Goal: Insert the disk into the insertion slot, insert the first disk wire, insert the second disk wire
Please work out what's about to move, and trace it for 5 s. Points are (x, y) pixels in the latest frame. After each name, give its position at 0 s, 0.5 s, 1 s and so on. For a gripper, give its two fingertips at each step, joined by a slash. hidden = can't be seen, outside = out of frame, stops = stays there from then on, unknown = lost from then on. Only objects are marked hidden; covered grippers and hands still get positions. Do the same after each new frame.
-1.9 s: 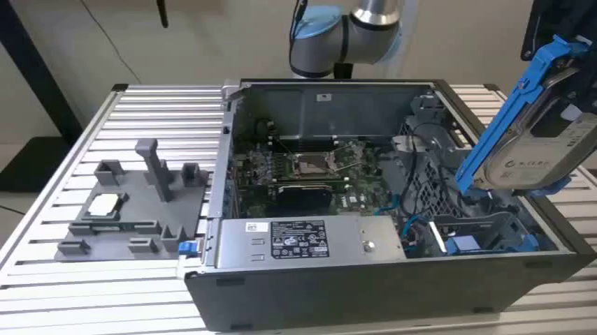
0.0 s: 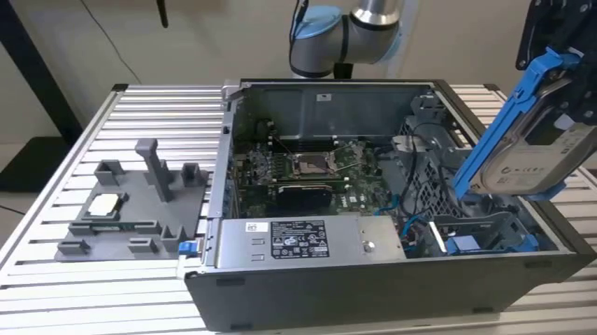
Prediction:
hard disk in blue caddy: (540, 134) (537, 138) (535, 142) (532, 146) (530, 149) (528, 152) (526, 154) (525, 157) (522, 160) (520, 163) (518, 166)
gripper: (520, 126)/(536, 141) (516, 131)/(532, 147) (513, 136)/(528, 152) (511, 139)/(526, 155) (509, 141)/(524, 157) (508, 143)/(523, 159) (507, 145)/(521, 161) (505, 147)/(520, 163) (503, 150)/(517, 166) (502, 153)/(515, 169) (500, 156)/(513, 172)

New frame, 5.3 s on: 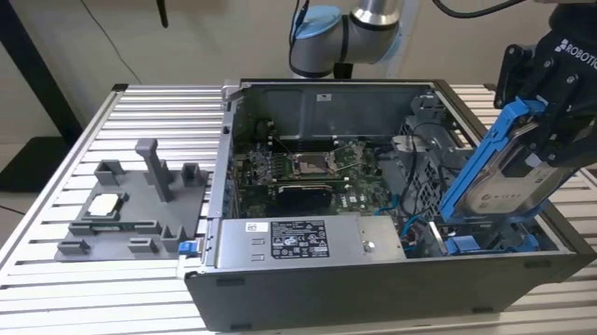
hard disk in blue caddy: (517, 167) (515, 170) (513, 173) (511, 175) (510, 178) (508, 181) (507, 183) (506, 184) stops
gripper: (499, 158)/(512, 173) (497, 160)/(510, 176) (496, 163)/(509, 178) (494, 164)/(507, 180) (494, 166)/(506, 182) (492, 169)/(505, 185) (492, 173)/(504, 189) (491, 173)/(503, 188) (492, 172)/(504, 187) (489, 173)/(501, 188) (489, 175)/(500, 190)

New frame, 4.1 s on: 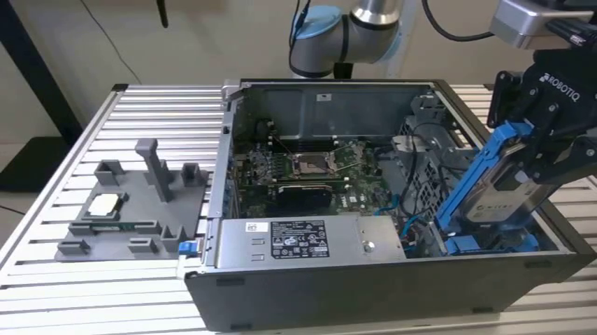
hard disk in blue caddy: (505, 185) (504, 186) (503, 188) (502, 189) (501, 190) (501, 190) (500, 193) (497, 197) (495, 201) (493, 203) (486, 213)
gripper: (492, 172)/(503, 187) (489, 173)/(501, 189) (489, 176)/(500, 191) (489, 176)/(501, 192) (490, 175)/(502, 190) (489, 176)/(501, 192) (487, 180)/(499, 195) (484, 185)/(495, 200) (481, 190)/(491, 205) stops

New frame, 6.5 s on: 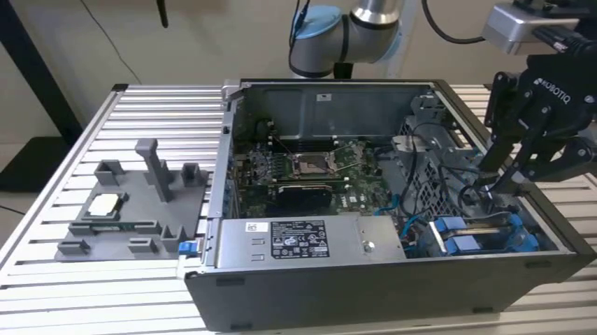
gripper: (488, 169)/(503, 189) (491, 169)/(505, 189) (493, 168)/(508, 188) (494, 169)/(509, 188) (494, 170)/(509, 189) (494, 170)/(509, 189) (490, 170)/(505, 189) (483, 172)/(497, 191) (479, 173)/(492, 192) (477, 173)/(490, 192) (478, 176)/(488, 190)

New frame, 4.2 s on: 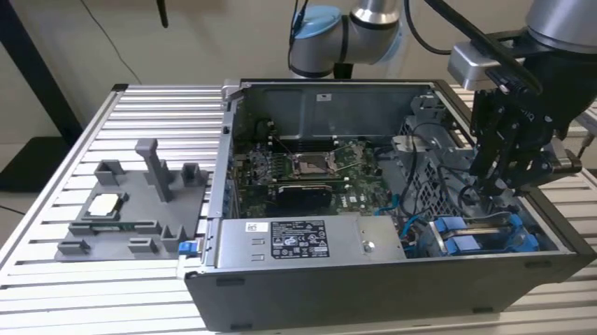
gripper: (478, 174)/(491, 193) (477, 174)/(489, 192) (479, 177)/(487, 189) (481, 180)/(485, 186) (481, 180)/(485, 186) (481, 180)/(485, 186) (481, 180)/(485, 186) (479, 182)/(483, 188) (481, 185)/(485, 191) (484, 189)/(488, 195) (485, 193)/(489, 198)

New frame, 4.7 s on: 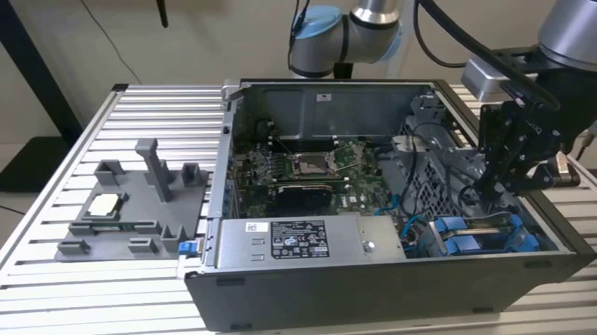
gripper: (485, 191)/(489, 196) (485, 194)/(488, 200) (487, 198)/(491, 204) (490, 202)/(494, 207) (491, 205)/(495, 211) (492, 207)/(496, 213) (491, 210)/(495, 215) stops

